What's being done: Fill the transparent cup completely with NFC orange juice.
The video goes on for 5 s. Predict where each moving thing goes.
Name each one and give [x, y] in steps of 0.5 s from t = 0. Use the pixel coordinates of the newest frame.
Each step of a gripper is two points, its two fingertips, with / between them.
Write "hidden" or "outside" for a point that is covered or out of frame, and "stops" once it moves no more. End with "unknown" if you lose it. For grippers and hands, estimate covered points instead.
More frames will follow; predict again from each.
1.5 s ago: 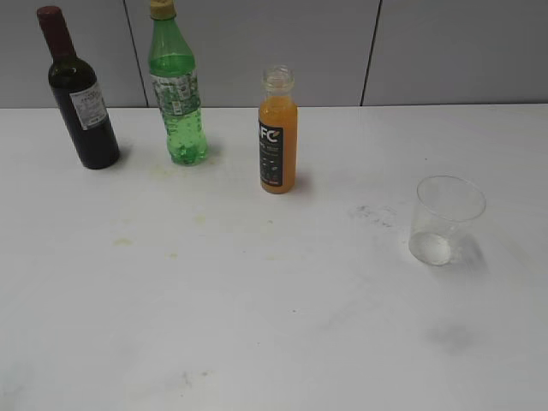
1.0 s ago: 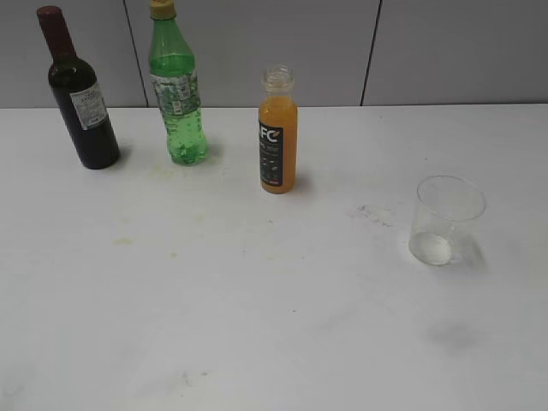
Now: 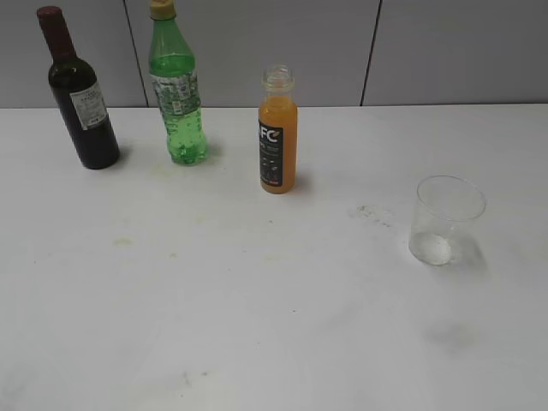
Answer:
transparent plastic cup: [444, 220] [444, 220] [444, 220] [444, 220] [444, 220] [444, 220] [444, 220] [445, 219] [447, 218] [416, 210] [319, 190]
robot's right gripper: outside outside [476, 195]/[535, 183] [439, 217]/[483, 201] [457, 252]/[514, 232] [439, 281]/[490, 266] [418, 254]/[465, 239] [405, 238]/[450, 225] [408, 231]/[442, 221] [375, 232]/[404, 211] [279, 226]/[297, 189]

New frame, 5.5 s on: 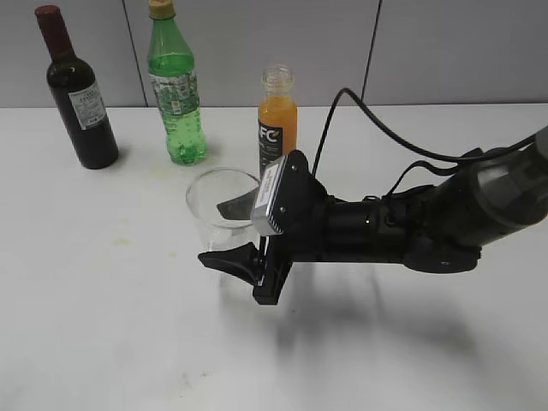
transparent plastic cup: [226, 218] [226, 242] [225, 261] [217, 259] [222, 261] [234, 243] [241, 233] stops
robot's right gripper: [202, 252]/[216, 210] [207, 288]/[216, 244] [210, 297]/[217, 252] [198, 295]/[204, 249] [209, 300]/[216, 257] [232, 279]/[248, 232] [262, 266]/[274, 216] [348, 165]/[380, 127] [476, 53]/[528, 32] [511, 62]/outside outside

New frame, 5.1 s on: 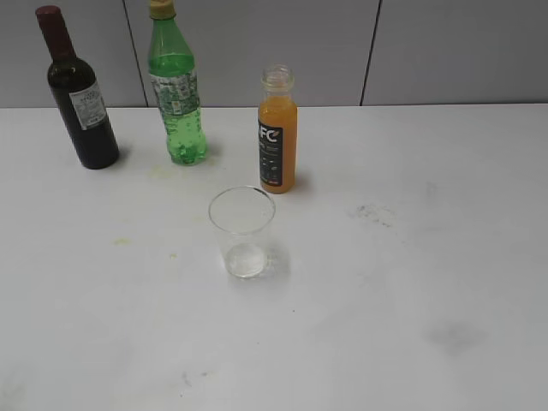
robot's left gripper: outside outside outside outside outside outside outside/[40, 157] [138, 64]/[158, 95] [218, 106]/[232, 136] [263, 120]/[276, 150] [282, 146]/[295, 178]

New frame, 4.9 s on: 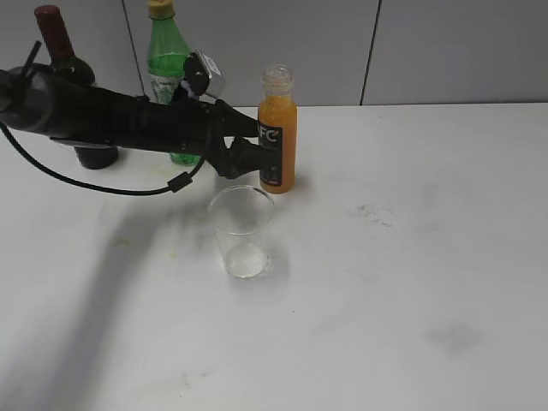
NFC orange juice bottle: [277, 133] [283, 136] [272, 122] [262, 108] [246, 70] [227, 54] [158, 67] [135, 76] [112, 85] [117, 111] [130, 142]
green soda bottle: [177, 86] [177, 86] [175, 86] [173, 85] [165, 86] stops
robot's left gripper: [278, 139]/[292, 171] [298, 153]/[309, 187] [306, 166]/[316, 196] [304, 167]/[313, 191] [269, 103]/[282, 124] [251, 91]/[263, 115] [174, 101]/[192, 132] [100, 116]/[127, 149] [93, 93]/[123, 133] [45, 96]/[67, 141] [74, 119]/[89, 164]

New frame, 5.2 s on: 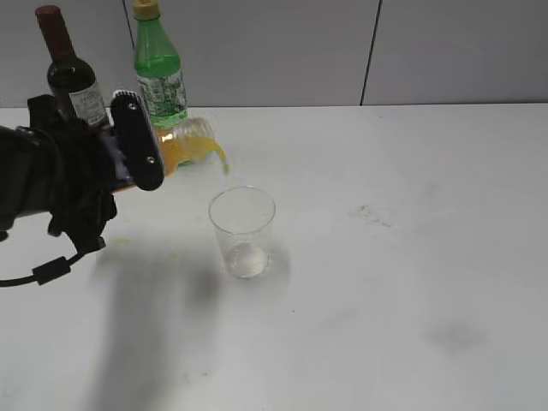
NFC orange juice bottle: [137, 158] [140, 176] [138, 177] [137, 169] [135, 158] [132, 146] [131, 142] [126, 136] [123, 132] [125, 130] [128, 128]
robot's left gripper: [106, 148]/[117, 191] [113, 169]/[120, 211] [112, 166]/[118, 208] [113, 152]/[116, 194] [113, 130]/[112, 172] [107, 112]/[104, 154] [107, 108]/[104, 150] [99, 94]/[95, 137] [101, 90]/[97, 133] [104, 92]/[102, 136] [112, 85]/[108, 128]

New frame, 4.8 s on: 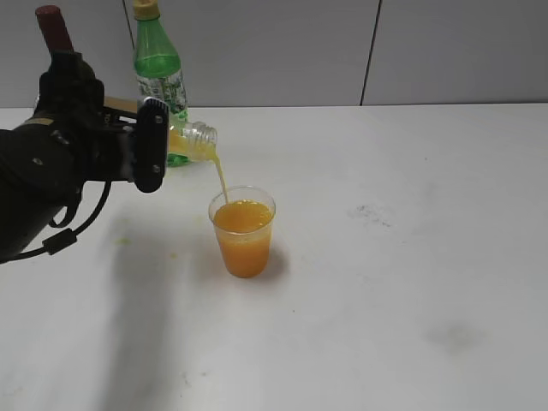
NFC orange juice bottle: [127, 128] [129, 126] [131, 123] [145, 143] [159, 121] [148, 84] [178, 83] [209, 83] [232, 82] [241, 108] [247, 114]
robot's left gripper: [110, 87]/[107, 130] [112, 83]/[108, 125] [116, 79]/[111, 122] [134, 111]/[131, 154] [140, 127]/[162, 165] [145, 112]/[175, 140] [198, 96]/[226, 116] [237, 96]/[262, 114] [252, 114]/[274, 133] [259, 140]/[280, 158] [263, 142]/[284, 160]

